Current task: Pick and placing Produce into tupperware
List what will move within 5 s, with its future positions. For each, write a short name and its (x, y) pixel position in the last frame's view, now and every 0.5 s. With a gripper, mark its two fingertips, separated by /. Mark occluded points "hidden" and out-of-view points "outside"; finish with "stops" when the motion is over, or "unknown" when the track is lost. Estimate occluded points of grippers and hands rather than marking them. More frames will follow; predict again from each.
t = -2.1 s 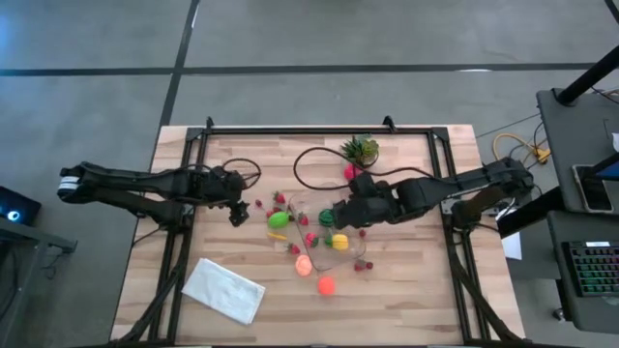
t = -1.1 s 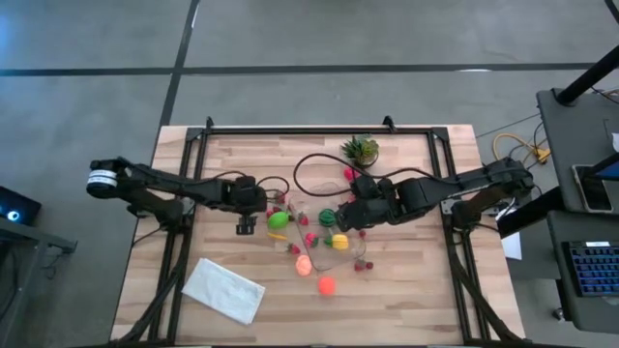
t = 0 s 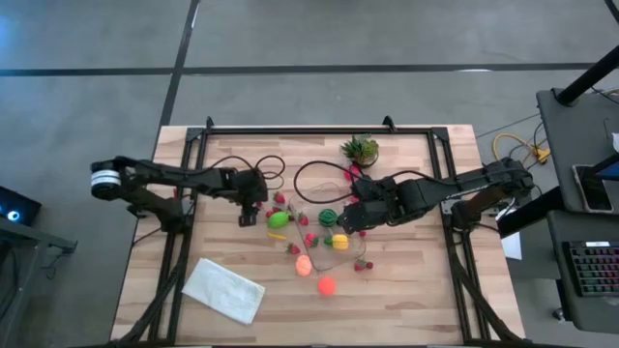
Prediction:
small red berry: (258, 203) (258, 203) (258, 203) (285, 195) (304, 201) (311, 206) stops
robot's left gripper: (260, 199)/(260, 209) (260, 199)/(260, 208) (261, 201)/(261, 204) (292, 183)/(292, 186) (309, 196)/(310, 201) (302, 188)/(306, 202) (285, 195)/(290, 209) (284, 199)/(288, 214) stops
robot's right gripper: (346, 207)/(360, 196) (346, 206)/(360, 196) (346, 206)/(360, 196) (346, 206)/(360, 196) (350, 198)/(365, 191) (372, 211)/(388, 204) (388, 260)/(400, 248) (372, 294)/(382, 281) (374, 279)/(383, 269) (370, 273)/(376, 259) (370, 276)/(373, 260)

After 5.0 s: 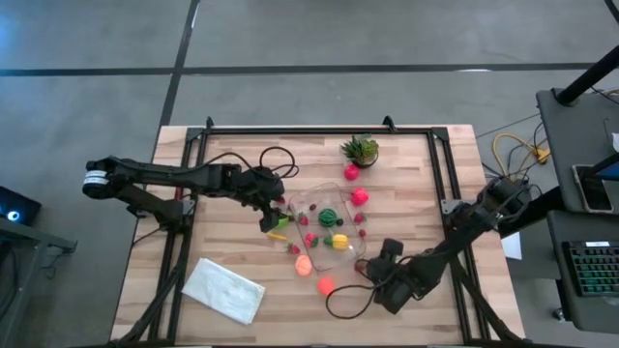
robot's left gripper: (283, 201)/(287, 215) (283, 201)/(287, 215) (284, 201)/(287, 215) (285, 201)/(288, 215) (284, 201)/(288, 216) (284, 201)/(288, 216) (284, 201)/(288, 215) (282, 205)/(286, 219) (273, 215)/(276, 229) (274, 212)/(278, 226) (277, 205)/(282, 218)
robot's right gripper: (370, 276)/(373, 260) (369, 272)/(372, 257) (369, 272)/(373, 258) (367, 272)/(370, 259) (368, 268)/(370, 261) (367, 268)/(369, 263) (366, 262)/(368, 256) (346, 234)/(349, 229) (326, 230)/(335, 222) (321, 209)/(335, 204) (360, 205)/(374, 203)

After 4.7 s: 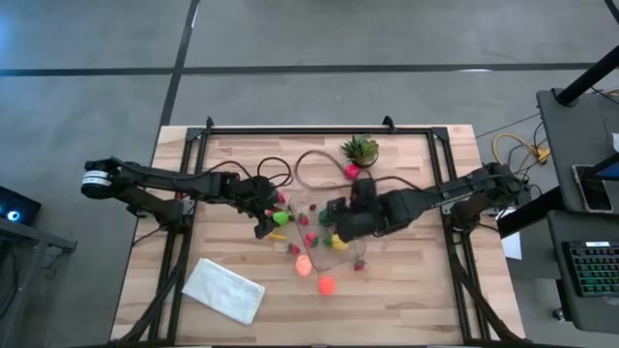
red toy apple: hidden (359, 197) (359, 197) (359, 197) (359, 197) (359, 197) (359, 197) (359, 197) (358, 197) (358, 196) (348, 181)
robot's left gripper: (277, 210)/(280, 224) (279, 204)/(283, 218) (280, 196)/(286, 208) (278, 186)/(287, 197) stops
robot's right gripper: (337, 202)/(352, 201) (369, 204)/(384, 202) (367, 195)/(379, 192) (360, 205)/(367, 195) (358, 207)/(364, 193) (358, 206)/(364, 186) (356, 207)/(361, 187) (355, 207)/(359, 188) (354, 206)/(360, 188) (353, 204)/(359, 189) (339, 187)/(349, 176)

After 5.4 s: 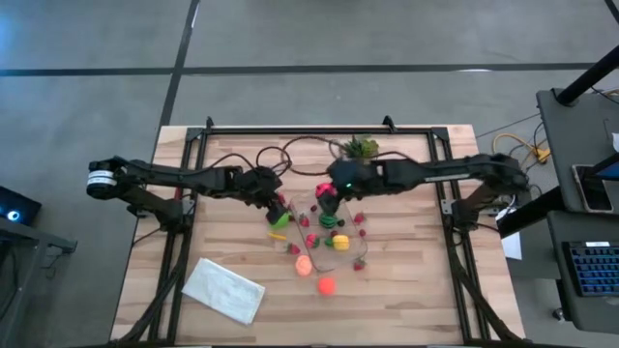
small red berry: (313, 208) hidden hidden (328, 203) stops
red toy apple: (325, 191) (305, 216) (314, 211) stops
small toy strawberry: (304, 220) (309, 230) (315, 231) (316, 226) stops
robot's left gripper: (280, 199)/(287, 210) (271, 214)/(277, 227) (276, 220)/(281, 233) (276, 222)/(280, 236) (277, 217)/(277, 234) (276, 216)/(280, 231) (278, 213)/(284, 228) (275, 214)/(283, 227) (275, 210)/(281, 224) (277, 212)/(286, 228) (279, 214)/(285, 228)
robot's right gripper: (318, 199)/(329, 187) (305, 200)/(322, 187) (340, 189)/(365, 185) (351, 215)/(376, 214) (352, 216)/(378, 213) (361, 214)/(386, 208) (382, 196)/(407, 189) (398, 192)/(421, 188) (388, 199)/(411, 194) stops

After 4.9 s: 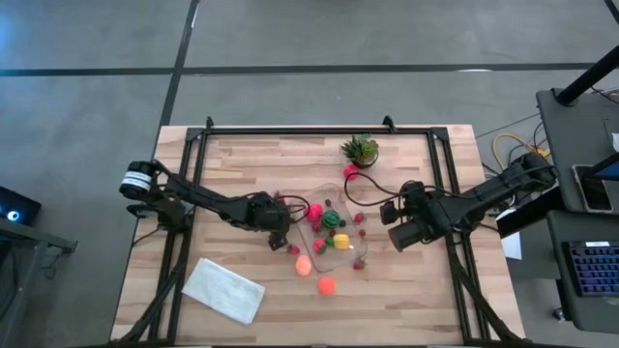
green toy lime: hidden hidden (296, 189) (309, 200) (317, 216) (318, 230) (318, 241) stops
large toy strawberry: (319, 246) (320, 246) (320, 246) (320, 246) (321, 251) (323, 257) (325, 263) stops
robot's left gripper: (278, 214)/(284, 229) (280, 214)/(285, 226) (284, 186)/(289, 200) (311, 201)/(314, 214) (315, 204)/(319, 216) (314, 195)/(321, 212) (302, 162)/(311, 181) (287, 150)/(298, 167) (282, 147)/(293, 165) (279, 146)/(290, 164) (274, 136)/(285, 155)
robot's right gripper: (387, 200)/(410, 194) (386, 201)/(408, 195) (384, 196)/(406, 192) (378, 196)/(400, 194) (376, 198)/(398, 196) (375, 197)/(396, 193) (370, 188)/(391, 191) (352, 180)/(372, 183) (341, 171)/(361, 175) (344, 173)/(365, 179) (344, 174)/(363, 182)

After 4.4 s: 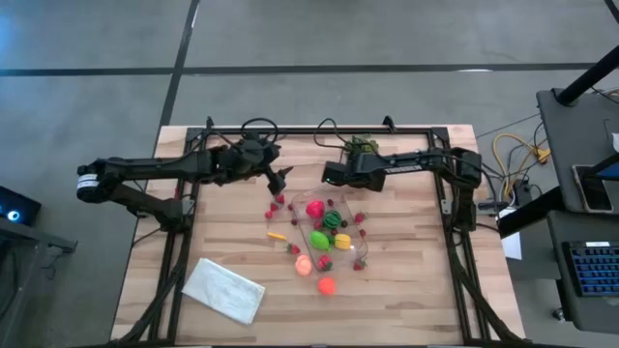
red toy pomegranate: hidden hidden hidden hidden hidden hidden hidden (320, 190) (326, 199) (332, 209) (332, 210)
robot's left gripper: (281, 147)/(291, 166) (274, 137)/(285, 155) (274, 136)/(284, 155) (275, 139)/(284, 158) (275, 137)/(284, 156) (275, 137)/(284, 156) (274, 137)/(285, 155) (269, 144)/(282, 159) (265, 161)/(279, 172) (265, 167)/(279, 179) (256, 188)/(267, 201)
robot's right gripper: (343, 173)/(363, 178) (344, 173)/(363, 181) (344, 169)/(362, 178) (344, 169)/(361, 177) (346, 170)/(359, 176) (343, 170)/(356, 175) (336, 168)/(351, 170) (310, 187)/(320, 178) (333, 204)/(343, 190) stops

